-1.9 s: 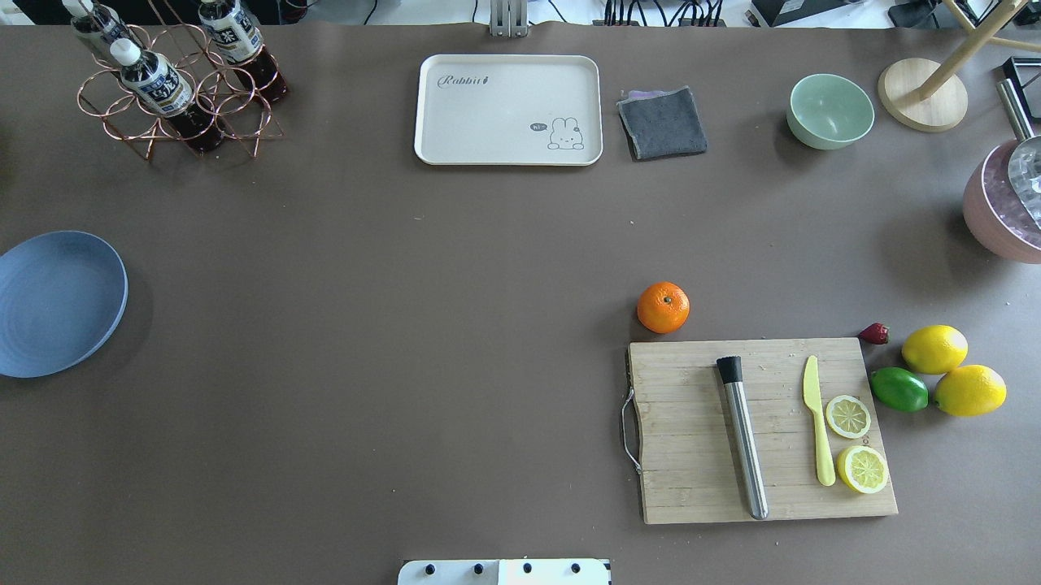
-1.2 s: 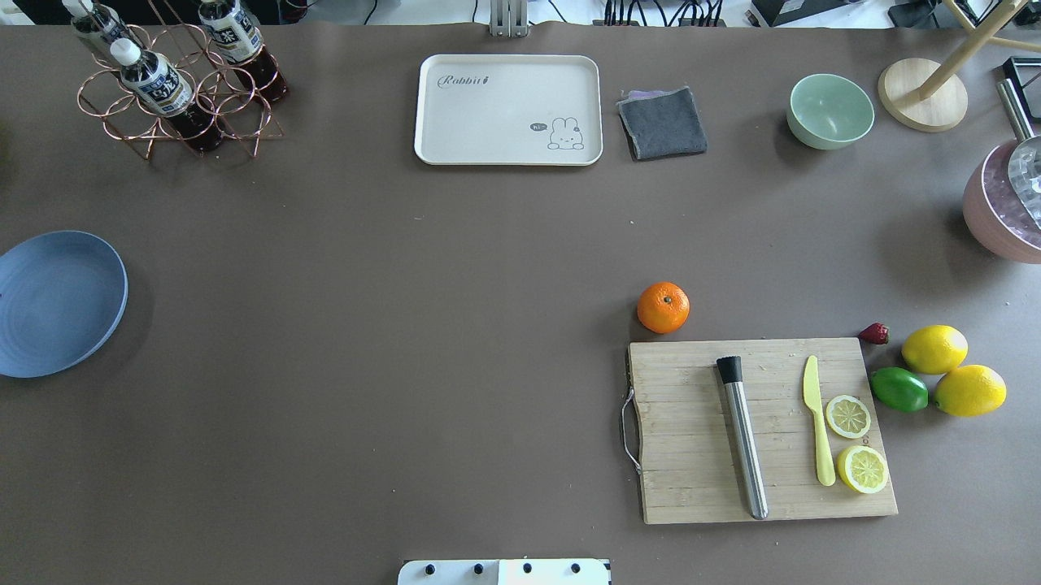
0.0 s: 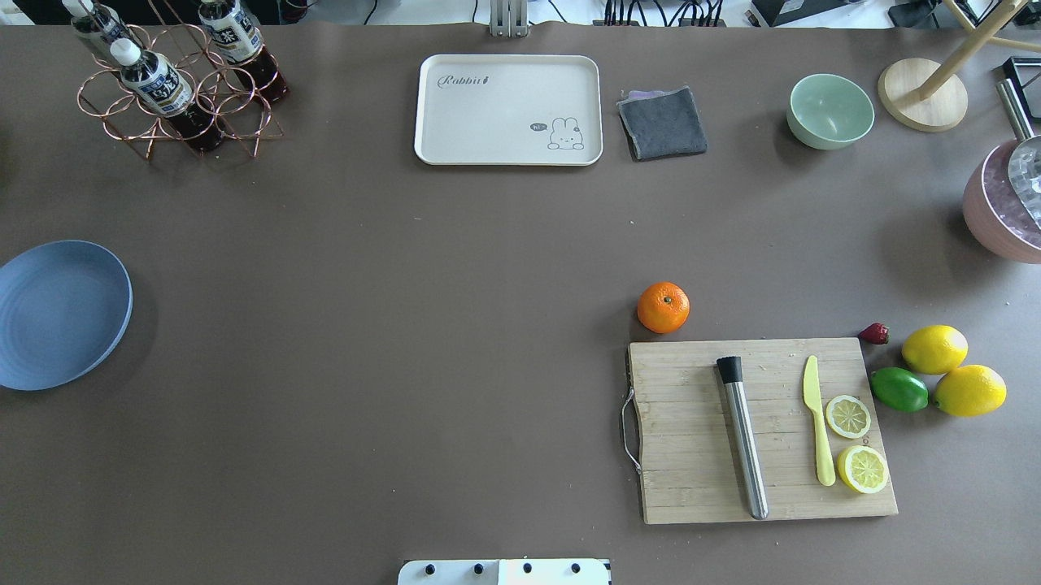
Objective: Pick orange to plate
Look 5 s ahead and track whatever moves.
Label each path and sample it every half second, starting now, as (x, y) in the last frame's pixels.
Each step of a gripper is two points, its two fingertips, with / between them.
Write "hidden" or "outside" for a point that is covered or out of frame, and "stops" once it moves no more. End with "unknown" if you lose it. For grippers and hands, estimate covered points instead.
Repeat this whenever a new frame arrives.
blue plate: (52, 315) (126, 276) (230, 284) (352, 318) (473, 352) (518, 365) stops
orange: (662, 307) (662, 307) (662, 307) (662, 307) (662, 307) (662, 307) (662, 307) (662, 307) (655, 306) (608, 294) (535, 344)
robot's left gripper: outside (30, 256)/(32, 256) (177, 278)/(179, 277) (379, 338)/(381, 337) (434, 374)/(436, 374) (414, 374)/(444, 369) (394, 374)/(451, 365) (394, 375)/(451, 366) (395, 376)/(452, 366) (381, 362)/(439, 352) (329, 340)/(387, 338)
robot's right gripper: outside outside (920, 269)/(972, 257) (756, 275)/(814, 269) (681, 302)/(741, 298) (664, 306)/(723, 302) (643, 313)/(701, 305) (637, 313)/(693, 305) (632, 309)/(680, 302) (580, 297)/(628, 292) (503, 350)/(553, 346)

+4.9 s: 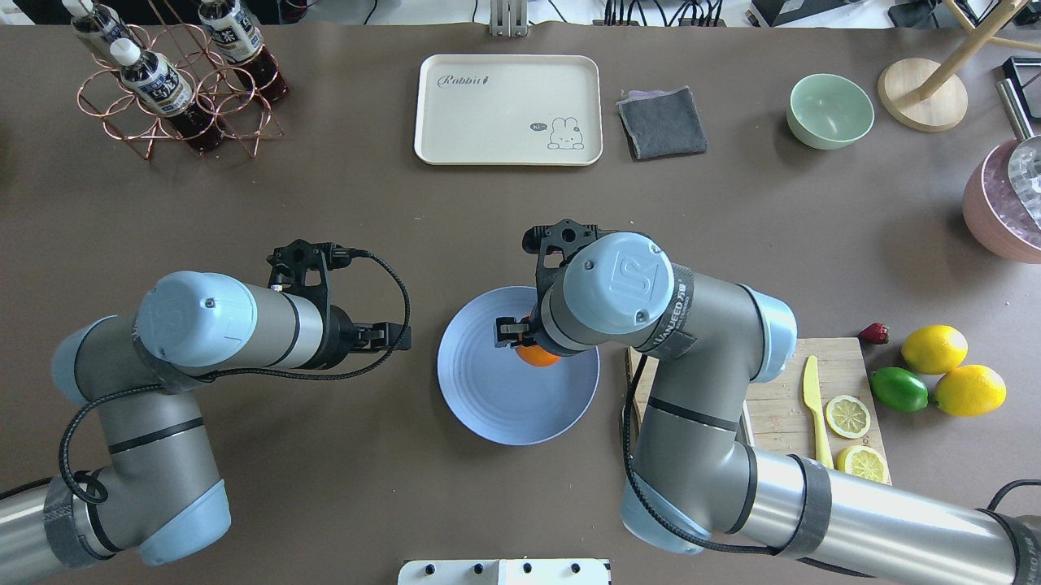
orange: (540, 340) (516, 362) (516, 370) stops
robot's left gripper: (340, 344)/(398, 341) (310, 338)/(367, 335) (313, 341)/(370, 338) (273, 311)/(335, 302) (114, 259)/(179, 265) outside outside outside stops
robot's right gripper: (513, 340)/(563, 336) (487, 363)/(536, 361) (487, 370)/(538, 367) (523, 334)/(588, 334) (716, 244)/(780, 239) (1007, 232)/outside outside outside stops

